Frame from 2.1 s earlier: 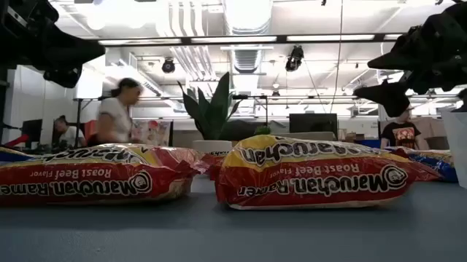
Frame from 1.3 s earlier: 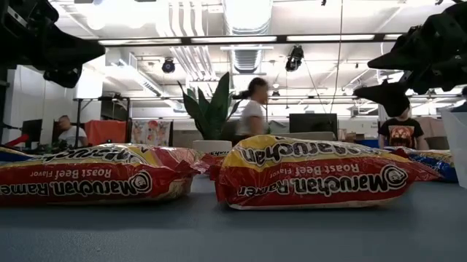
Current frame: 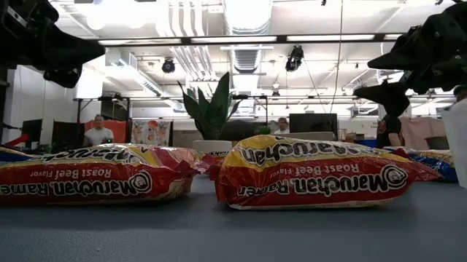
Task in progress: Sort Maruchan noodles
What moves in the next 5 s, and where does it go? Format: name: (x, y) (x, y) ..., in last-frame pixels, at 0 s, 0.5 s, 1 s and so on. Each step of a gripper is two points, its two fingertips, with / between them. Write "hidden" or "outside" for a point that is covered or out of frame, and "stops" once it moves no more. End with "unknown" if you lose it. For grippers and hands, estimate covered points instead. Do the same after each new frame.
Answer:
robot's left gripper: (104, 51)/(104, 51) (104, 51)/(104, 51) (104, 51)/(104, 51) (104, 51)/(104, 51) (104, 51)/(104, 51) outside outside outside (154, 3)/(154, 3) (170, 78)/(171, 78) (169, 126)/(167, 138)
robot's right gripper: (367, 83)/(357, 107) (367, 83)/(357, 107) (367, 83)/(357, 107) (366, 86)/(353, 99) (352, 79)/(350, 97) (347, 33)/(343, 56) (334, 12)/(331, 31) (322, 17)/(321, 34) (322, 27)/(322, 42) stops

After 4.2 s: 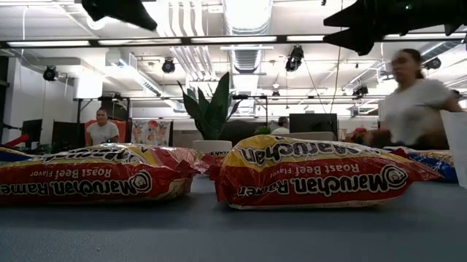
orange ramen packet: hidden hidden hidden hidden hidden hidden (155, 150) (155, 111) (149, 53) hidden hidden
robot's left gripper: (157, 31)/(157, 31) (169, 103)/(171, 108) (168, 134)/(166, 145) (167, 148)/(166, 160) (161, 160)/(162, 172) (158, 167)/(158, 168) (174, 151)/(174, 151) (179, 99)/(179, 99) (183, 31)/(183, 31) outside outside

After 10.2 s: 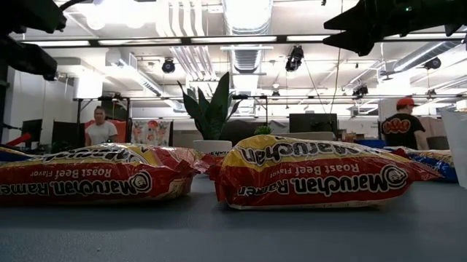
robot's left gripper: outside outside outside outside outside outside outside (163, 20)/(163, 20) (198, 68)/(198, 68) (210, 62)/(210, 62) (205, 81)/(205, 81)
robot's right gripper: (323, 28)/(322, 42) (323, 28)/(322, 42) (323, 28)/(322, 42) (322, 28)/(322, 42) (322, 28)/(322, 42) (322, 27)/(322, 44) (322, 28)/(322, 43) (322, 27)/(322, 43) (324, 34)/(324, 53) (321, 17)/(321, 44) (300, 24)/(304, 52)

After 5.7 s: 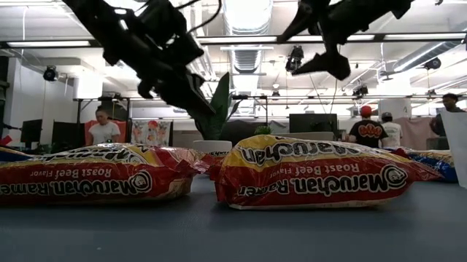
red roast beef ramen packet: (318, 173) (318, 173) (318, 173) (312, 173) (307, 173) stops
robot's left gripper: (212, 114)/(212, 114) (220, 134)/(220, 134) (221, 130)/(221, 130) (222, 130)/(222, 130) (226, 124)/(226, 124) (227, 114)/(227, 114) (238, 92)/(238, 92) (268, 109)/(268, 109) (271, 135)/(271, 135) (271, 143)/(271, 143) (270, 144)/(270, 144)
robot's right gripper: (277, 47)/(291, 76) (309, 95)/(335, 114) (334, 126)/(359, 138) (335, 126)/(358, 139) (348, 164)/(348, 164) (297, 98)/(297, 98) (335, 129)/(335, 129) (339, 129)/(339, 130) (335, 123)/(344, 136) (331, 121)/(349, 143) (324, 128)/(345, 152)

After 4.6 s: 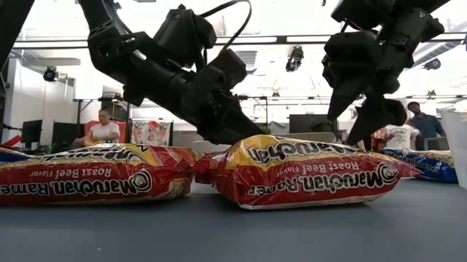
red and yellow ramen packet: hidden hidden hidden hidden (306, 157) (306, 157) (306, 157) (306, 148) (309, 114) (325, 67) (379, 58)
robot's left gripper: (271, 143)/(271, 143) (271, 147)/(271, 147) (272, 169)/(272, 169) (266, 177)/(266, 177) (267, 176)/(267, 176) (267, 176)/(267, 176) (270, 172)/(270, 172) (265, 155)/(265, 155) (249, 71)/(249, 71) (217, 10)/(217, 10) (215, 20)/(215, 20)
robot's right gripper: (329, 122)/(348, 144) (323, 129)/(344, 152) (320, 131)/(341, 155) (311, 127)/(332, 154) (294, 155)/(315, 180) (283, 153)/(301, 180) (286, 159)/(298, 177) (288, 158)/(295, 170) (295, 107)/(300, 120) (317, 65)/(319, 76) (437, 24)/(415, 41)

